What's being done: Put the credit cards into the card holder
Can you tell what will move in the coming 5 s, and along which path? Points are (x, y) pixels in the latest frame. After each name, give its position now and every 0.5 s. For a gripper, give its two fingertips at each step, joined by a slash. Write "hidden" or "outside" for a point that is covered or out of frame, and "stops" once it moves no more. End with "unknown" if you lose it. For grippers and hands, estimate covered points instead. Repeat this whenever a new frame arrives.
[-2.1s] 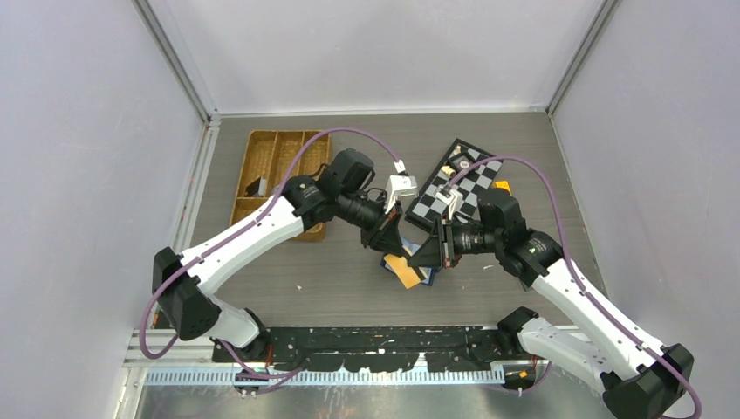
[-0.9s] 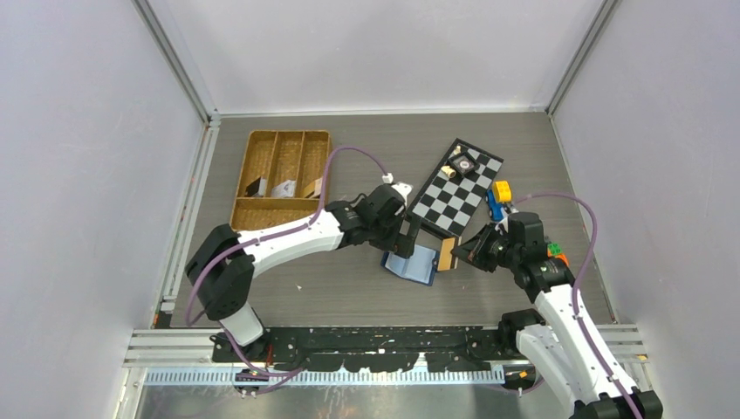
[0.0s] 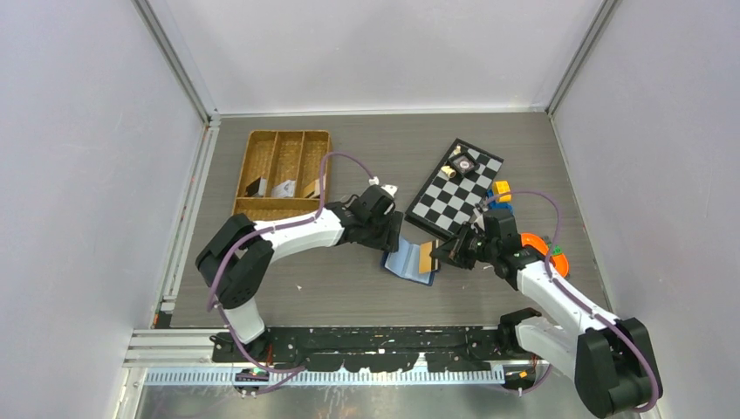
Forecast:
orange credit card with black stripe: (429, 257) (420, 258) (414, 260) (411, 261) (408, 263) (406, 265) (405, 265) (402, 261) (397, 255) stops
blue card holder: (410, 262) (404, 262) (403, 262) (400, 262) stops
robot's left gripper: (380, 244)/(397, 248) (379, 252)/(385, 252) (375, 251)/(388, 253) (371, 253)/(380, 254) (364, 253)/(379, 255) (368, 252)/(373, 253) stops
robot's right gripper: (433, 254)/(433, 254) (423, 255)/(423, 255) (417, 257)/(417, 257) (414, 258)/(414, 258) (412, 260)/(412, 260) (409, 262)/(409, 262) (408, 261)/(408, 261) (406, 258)/(406, 258) (401, 252)/(401, 252) (400, 252)/(401, 253) (404, 252)/(412, 255)

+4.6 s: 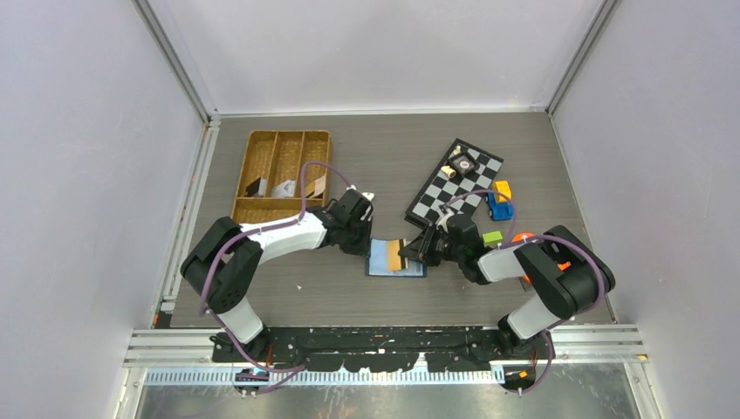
robot's right gripper: (400, 252)/(402, 253) (404, 252)/(412, 256) (397, 256)/(404, 258) (390, 258)/(400, 260) (402, 262)/(413, 263) (402, 263)/(408, 264) (396, 263)/(401, 264) (399, 261)/(407, 262) (398, 261)/(404, 262) (392, 262)/(397, 262) (390, 260)/(396, 260)

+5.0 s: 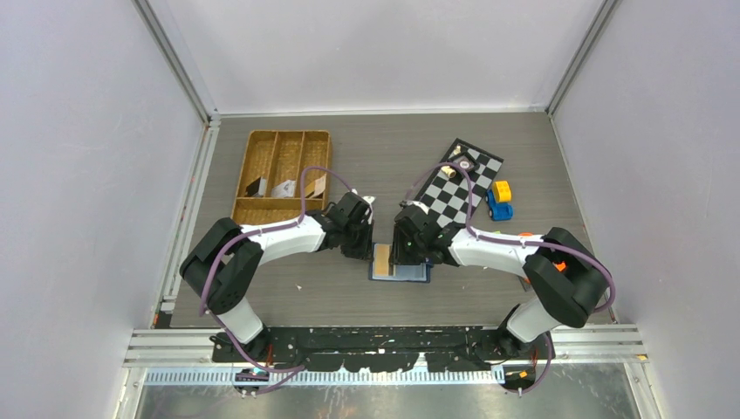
robot's left gripper: (371, 259)/(372, 259) (371, 259)/(371, 259) (370, 257)/(371, 257) (368, 250)/(373, 251) (342, 203)/(371, 210) (305, 177)/(331, 177) (309, 187)/(334, 186) (313, 189)/(339, 188) stops
robot's right gripper: (390, 260)/(396, 260) (384, 257)/(396, 257) (396, 248)/(419, 248) (407, 256)/(435, 256) (428, 235)/(459, 237) (432, 229)/(462, 232) (429, 231)/(458, 234) (425, 231)/(454, 234) stops

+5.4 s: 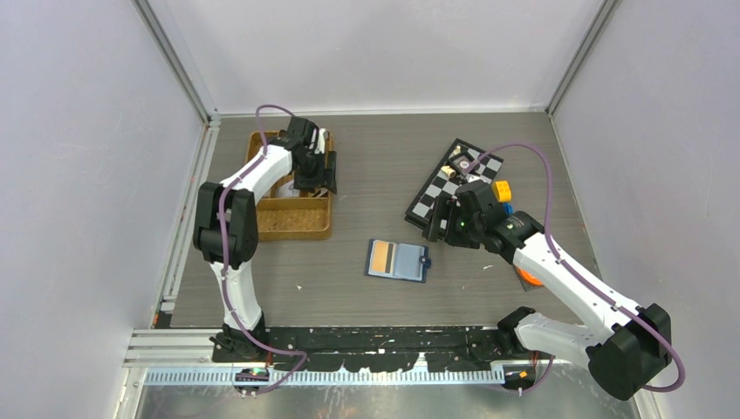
robot's left gripper: (316, 191)/(336, 190) (317, 190)/(335, 189) (320, 189)/(330, 189) (320, 189)/(323, 189) (314, 184)/(316, 184) (317, 185)/(318, 185) (327, 188)/(329, 188) (329, 189)/(332, 189) (330, 189)/(332, 189) (331, 188)/(334, 188) (319, 185)/(320, 185)

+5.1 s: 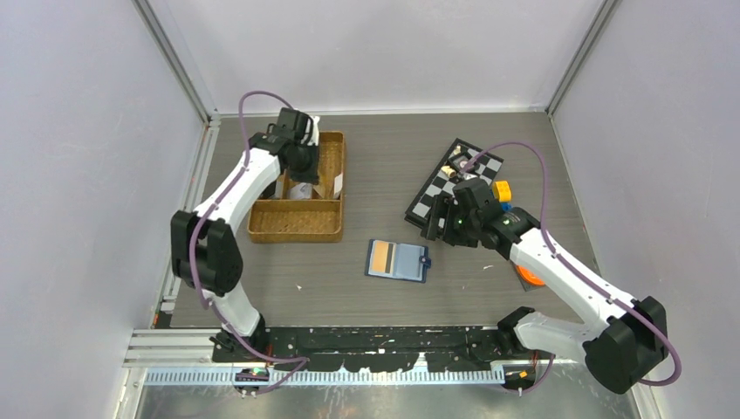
orange credit card: (319, 189) (353, 190) (400, 256) (405, 260) (409, 242) (409, 228) (399, 234) (386, 255) stops
robot's left gripper: (317, 182)/(318, 182) (350, 186)/(351, 187) (390, 248)/(390, 248) (394, 251)/(395, 251) (391, 234)/(402, 243) (406, 224)/(408, 224) (397, 229)/(397, 229) (385, 251)/(386, 251) stops
robot's right gripper: (424, 233)/(450, 238) (417, 231)/(439, 227) (406, 248)/(419, 243) (406, 253)/(409, 252) (414, 234)/(414, 234) (415, 221)/(415, 221) (429, 228)/(447, 233) (420, 252)/(444, 258) (415, 258)/(434, 262) (431, 261)/(436, 262) (432, 260)/(437, 261)

